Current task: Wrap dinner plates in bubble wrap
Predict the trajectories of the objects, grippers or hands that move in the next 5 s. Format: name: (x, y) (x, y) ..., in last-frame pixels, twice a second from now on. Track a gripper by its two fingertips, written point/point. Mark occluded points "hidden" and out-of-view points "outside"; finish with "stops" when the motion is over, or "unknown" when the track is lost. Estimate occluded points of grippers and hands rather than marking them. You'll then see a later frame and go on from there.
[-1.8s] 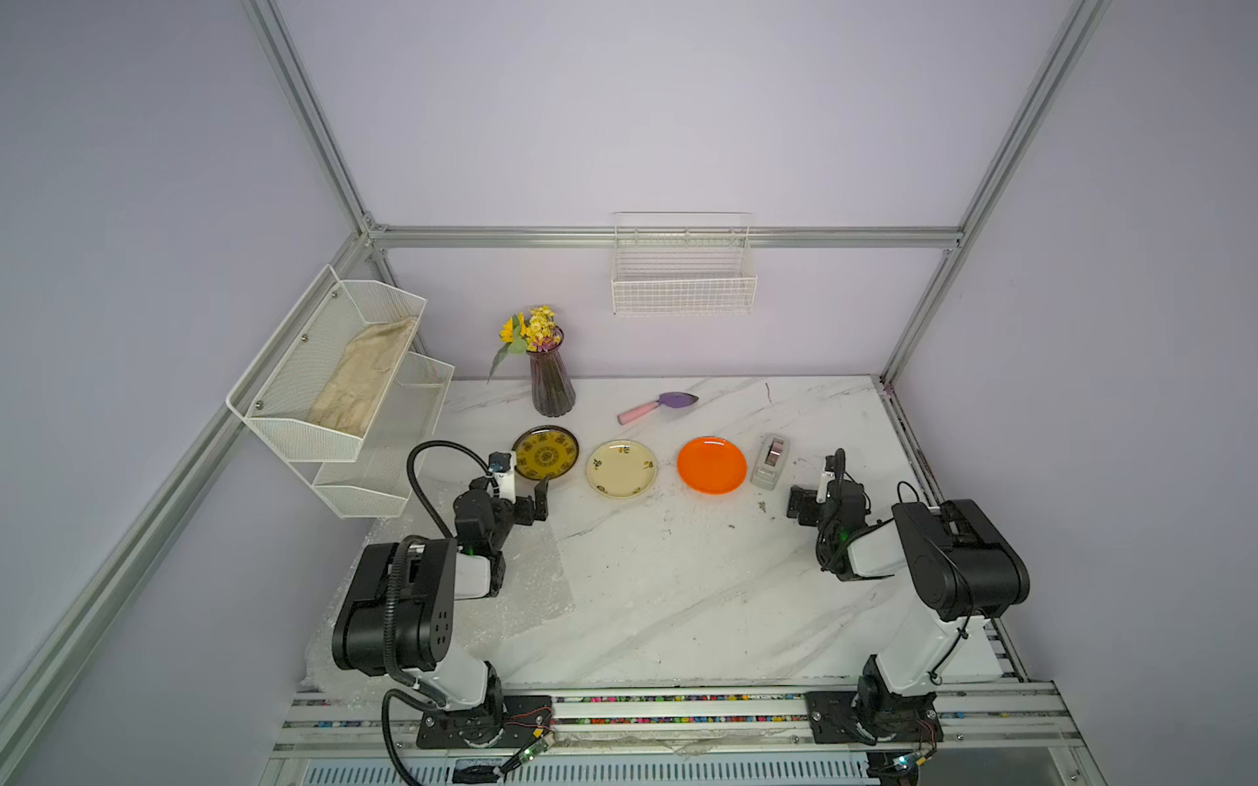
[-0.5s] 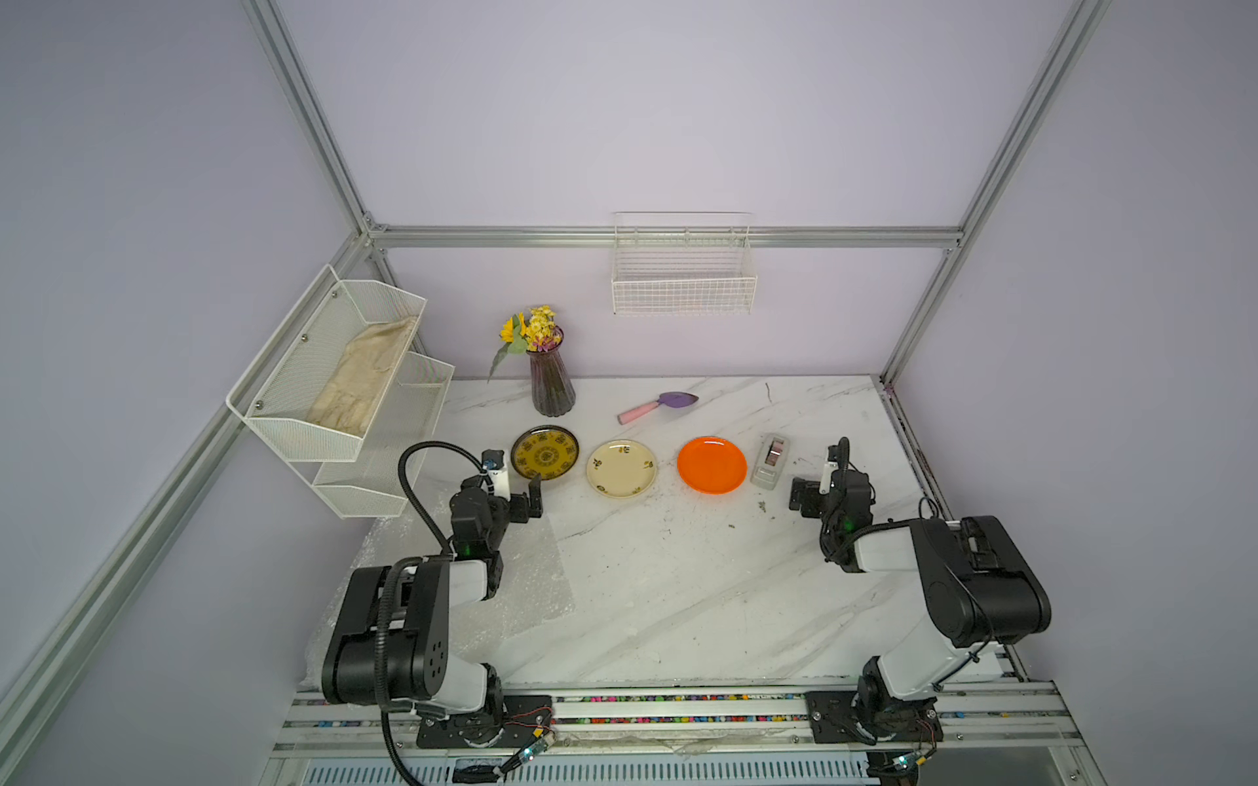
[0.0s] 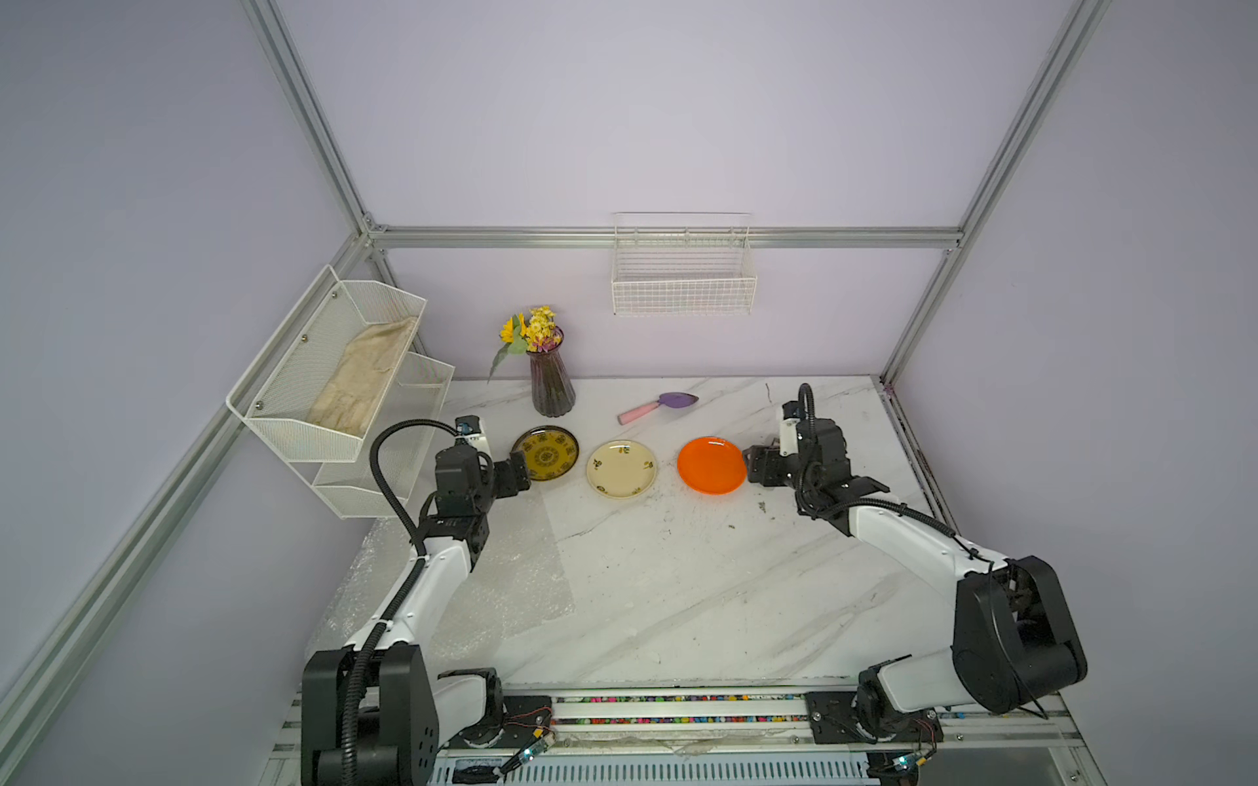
clear bubble wrap sheet: (452, 570) (452, 570) (452, 570) (492, 567) (538, 564) (618, 566) (669, 571) (678, 573) (680, 574) stops
robot's left gripper: (477, 460)/(521, 453) (494, 539)/(535, 529) (485, 549)/(524, 547) (504, 555)/(510, 554) (497, 535)/(497, 535) (497, 516)/(497, 516) (528, 504)/(533, 504) (519, 488)/(546, 486) (581, 536)/(601, 533) (596, 548)/(612, 546) (602, 543)/(618, 541)
robot's right gripper: (742, 453)/(776, 453) (635, 510)/(655, 511) (558, 555)/(572, 555) (543, 559)/(548, 559) (584, 560)/(584, 560) (728, 558)/(728, 558) (778, 580)/(778, 580) (777, 582)/(777, 582) (747, 531)/(766, 536) (736, 544)/(748, 551) (735, 496)/(750, 506)

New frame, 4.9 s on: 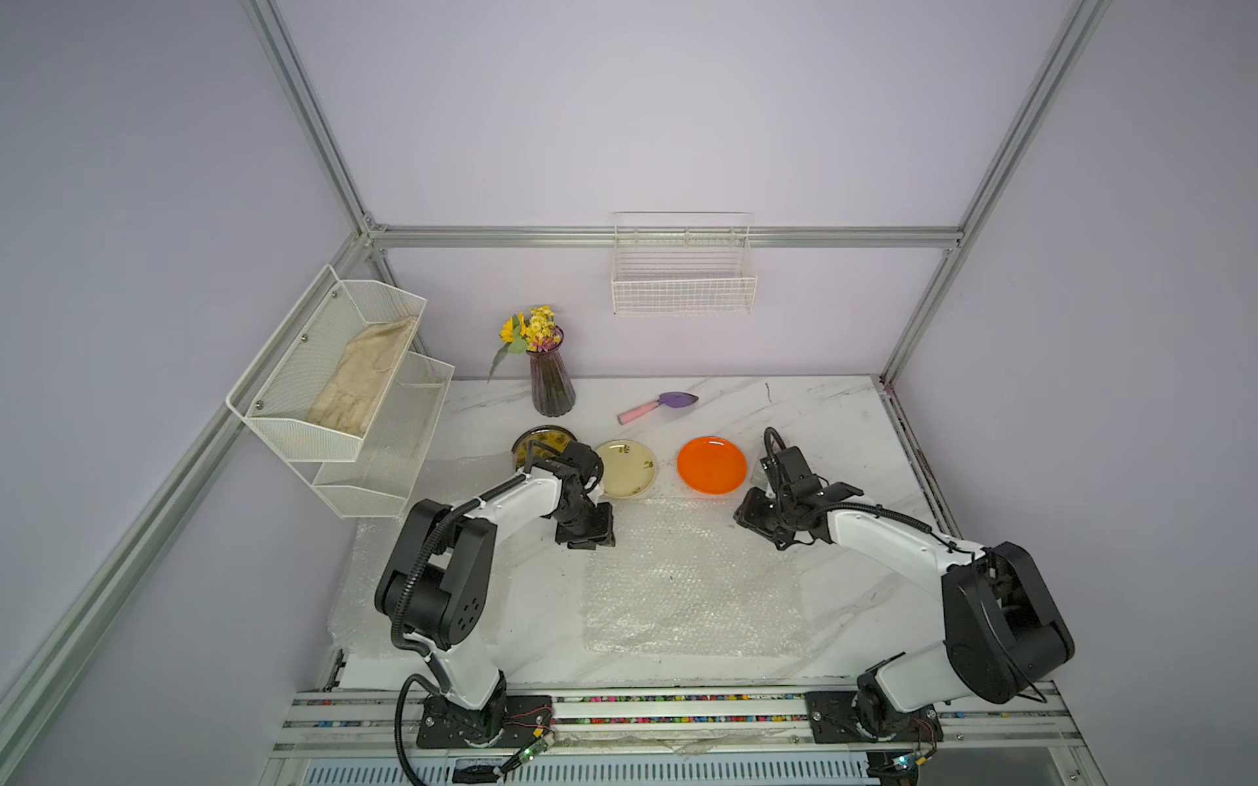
orange plate: (712, 466) (712, 466) (713, 464) (713, 474) (694, 566) (691, 571) (689, 575) (690, 576) (689, 576) (680, 578) (669, 574)
robot's left gripper: (599, 546)/(615, 543) (618, 539)/(634, 538) (617, 546)/(633, 545) (617, 543)/(633, 541) (617, 544)/(633, 542) (617, 546)/(633, 544) (616, 557)/(632, 554) (610, 584)/(625, 580) (600, 611)/(613, 606) (583, 620)/(596, 615) (583, 592)/(596, 589)
robot's right gripper: (736, 514)/(753, 523) (732, 487)/(742, 496) (731, 479)/(732, 480) (742, 489)/(743, 490) (728, 577)/(729, 578) (724, 578)/(725, 579) (721, 571)/(736, 578) (708, 604)/(717, 584) (752, 661)/(748, 635) (739, 650)/(738, 649) (713, 631)/(713, 631)

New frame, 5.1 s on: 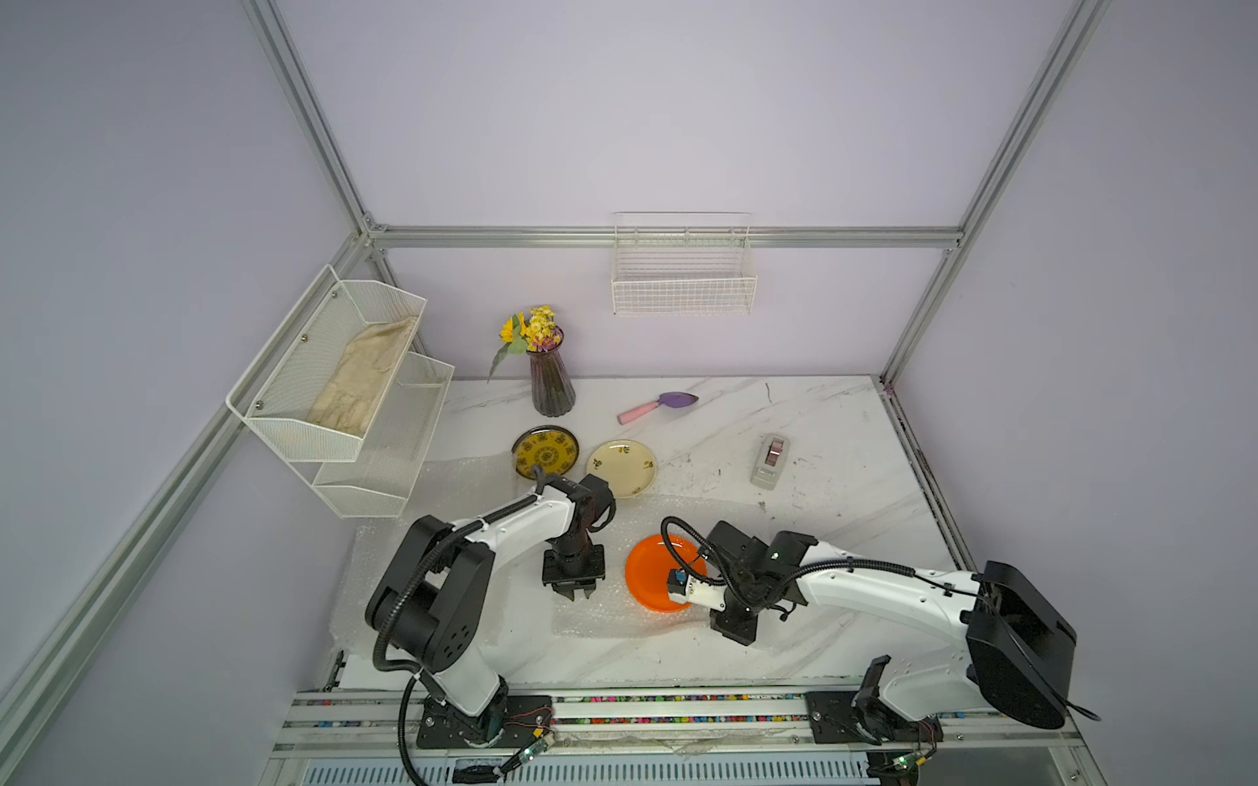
orange plate: (666, 572) (666, 571) (667, 570) (671, 569) (675, 568) (681, 564) (687, 557) stops
clear bubble wrap sheet: (664, 566) (659, 557) (660, 551) (668, 547) (673, 546) (678, 542) (685, 536) stops
robot's left gripper: (576, 597)/(587, 596) (607, 539)/(618, 539) (657, 565)/(666, 568) (687, 592)/(693, 595) (682, 594)/(687, 597) (684, 591)/(688, 593) stops
robot's right gripper: (713, 628)/(713, 628) (702, 602)/(702, 602) (706, 581)/(706, 581) (710, 579)/(710, 579) (712, 579)/(712, 579) (721, 580)/(721, 580) (758, 539)/(770, 544) (714, 575)/(717, 576) (772, 563)/(772, 563) (803, 544)/(821, 556) (772, 567)/(790, 586)

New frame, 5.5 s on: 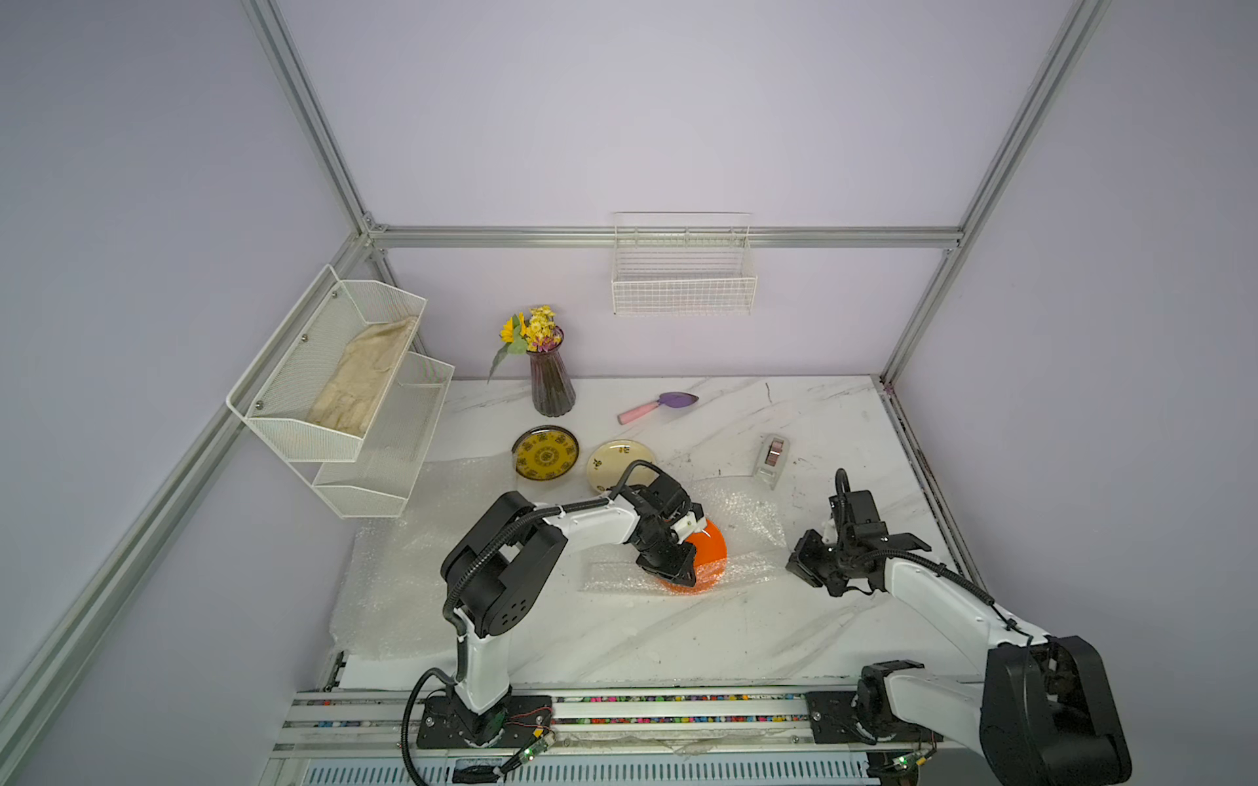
clear bubble wrap sheet: (684, 534) (665, 534) (650, 535) (648, 537) (647, 538) (648, 539) (649, 540) (650, 542) (654, 547) stops
robot's left gripper: (686, 584)/(691, 585) (687, 585)/(691, 586) (661, 561)/(666, 562) (658, 578)/(660, 578) (655, 554)/(658, 554) (662, 563)/(666, 562) (659, 563)/(663, 562) (675, 566)/(680, 566) (655, 573)/(660, 573) (656, 568)/(662, 569) (664, 594)/(668, 594)
robot's right gripper: (790, 565)/(790, 565) (705, 555)/(705, 555) (694, 572)/(694, 572) (663, 568)/(663, 568) (664, 578)/(664, 578) (660, 576)/(664, 580) (693, 581)/(693, 581) (693, 582)/(693, 582) (692, 597)/(692, 597) stops

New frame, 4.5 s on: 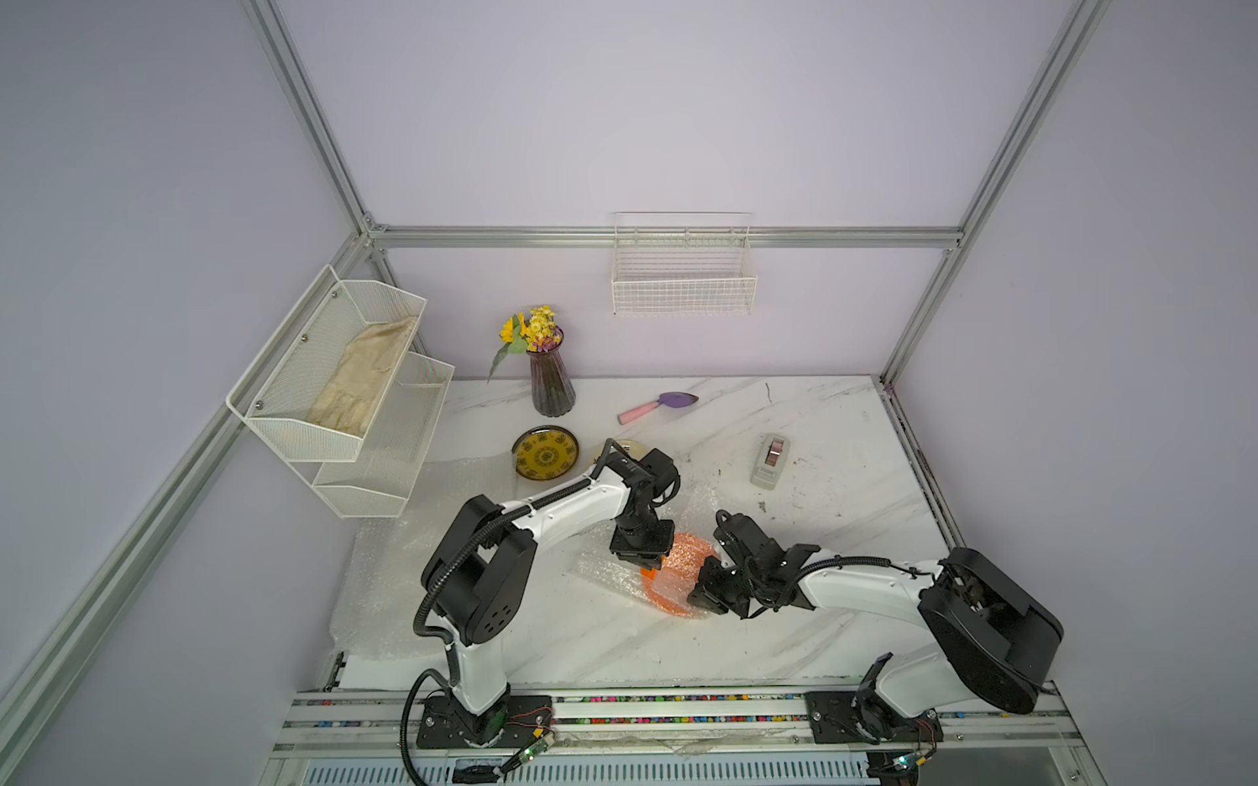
clear bubble wrap sheet: (658, 552) (658, 552) (660, 552) (668, 555) (679, 562) (676, 572) (669, 577) stops
robot's left gripper: (656, 568)/(662, 568) (664, 594)/(668, 594) (665, 596)/(670, 596) (665, 597)/(669, 597) (655, 593)/(659, 593) (654, 593)/(658, 594) (647, 587)/(652, 588) (677, 574)/(682, 574) (658, 603)/(662, 603) (654, 600)/(657, 601) (646, 573)/(654, 575)
robot's right gripper: (690, 600)/(690, 600) (688, 592)/(694, 596) (717, 513)/(735, 531) (729, 502)/(729, 502) (759, 538)/(759, 538) (699, 581)/(699, 581) (671, 602)/(671, 602) (671, 602)/(671, 602) (677, 587)/(686, 593) (682, 608)/(682, 608) (663, 612)/(663, 612)

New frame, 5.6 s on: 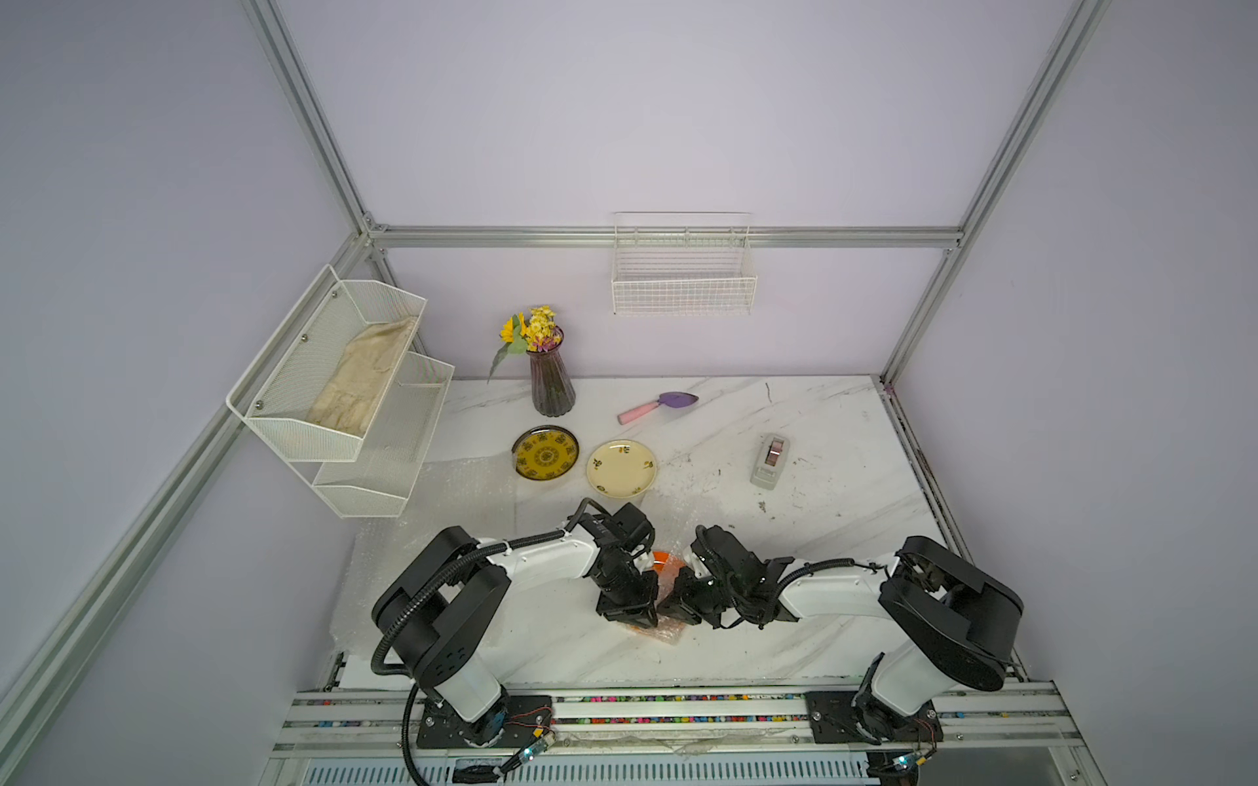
clear bubble wrap sheet: (660, 578) (666, 572) (668, 570) (670, 570) (662, 576) (655, 586) (650, 592) (649, 595) (650, 600) stops
robot's left gripper: (649, 627)/(654, 626) (646, 626)/(651, 626) (646, 627)/(651, 626) (646, 627)/(651, 626) (647, 625)/(652, 625) (647, 624)/(651, 624) (629, 598)/(633, 598) (656, 570)/(661, 569) (648, 589)/(653, 588) (647, 590)/(653, 588) (646, 585)/(663, 582)
robot's right gripper: (660, 610)/(660, 610) (707, 531)/(714, 538) (727, 514)/(744, 530) (730, 526)/(734, 529) (705, 521)/(705, 521) (657, 604)/(657, 604) (651, 608)/(651, 608) (652, 608)/(652, 608) (657, 590)/(663, 593) (661, 612)/(664, 613) (663, 612)/(663, 612)

